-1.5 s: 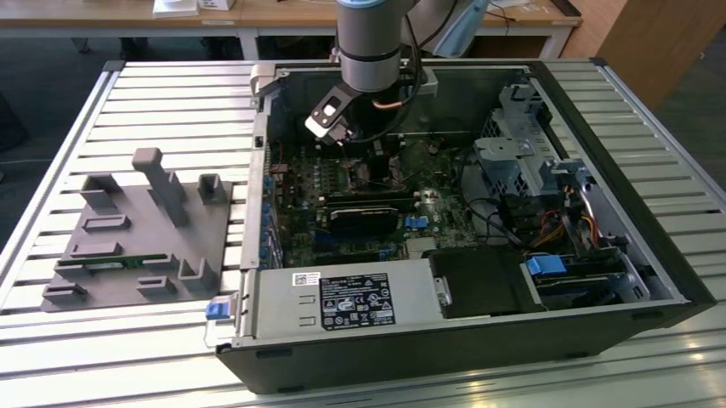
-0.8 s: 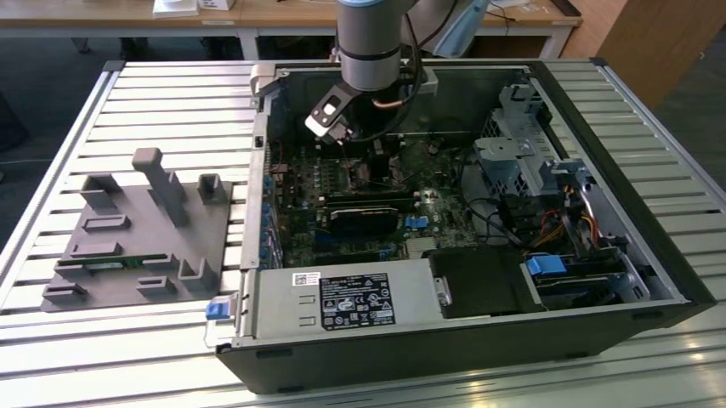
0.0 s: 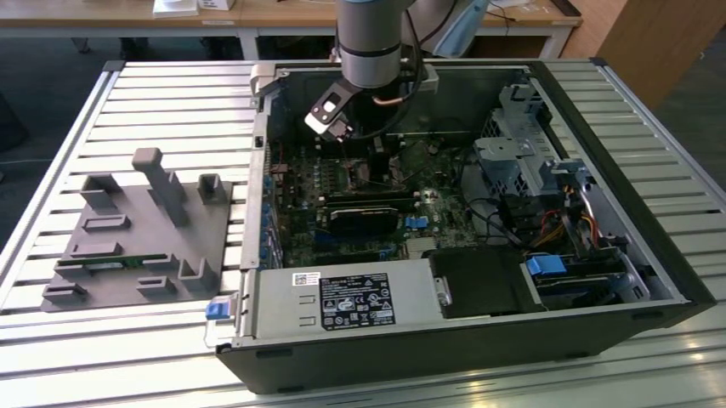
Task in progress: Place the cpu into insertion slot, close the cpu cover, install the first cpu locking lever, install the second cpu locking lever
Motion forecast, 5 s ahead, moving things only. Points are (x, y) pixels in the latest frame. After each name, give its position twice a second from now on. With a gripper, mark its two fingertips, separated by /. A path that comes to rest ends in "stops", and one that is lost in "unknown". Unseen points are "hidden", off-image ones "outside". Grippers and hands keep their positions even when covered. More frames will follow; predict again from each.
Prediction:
gripper: (375, 183)/(370, 159) (376, 180)/(371, 156) (376, 180)/(371, 158) (375, 177)/(373, 166) (375, 174)/(374, 170) (375, 172)/(375, 171) (375, 170)/(375, 170) (376, 170)/(375, 169) (376, 169)/(375, 168) stops

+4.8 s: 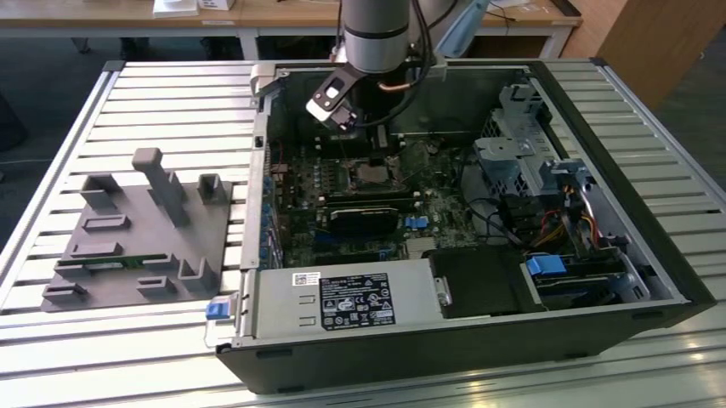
gripper: (376, 165)/(376, 164) (376, 162)/(376, 161) (377, 159)/(376, 158) (377, 160)/(377, 159) (377, 159)/(376, 158) (377, 156)/(377, 155) (378, 152)/(377, 151) (380, 149)/(380, 148) (389, 148)/(389, 147) (397, 148)/(397, 147) (402, 146)/(402, 145)

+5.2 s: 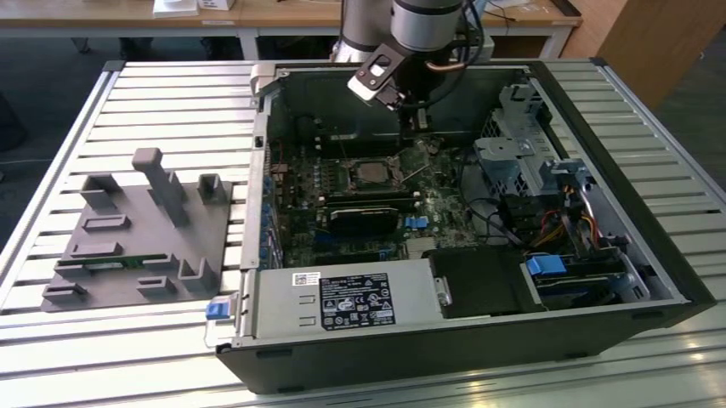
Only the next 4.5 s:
gripper: (406, 146)/(405, 145) (409, 146)/(408, 145) (409, 148)/(409, 147) (410, 149)/(409, 147) (411, 148)/(411, 147) (417, 148)/(416, 147) (420, 148)/(420, 147) (424, 148)/(424, 147) (427, 148)/(427, 147) (430, 148)/(430, 147)

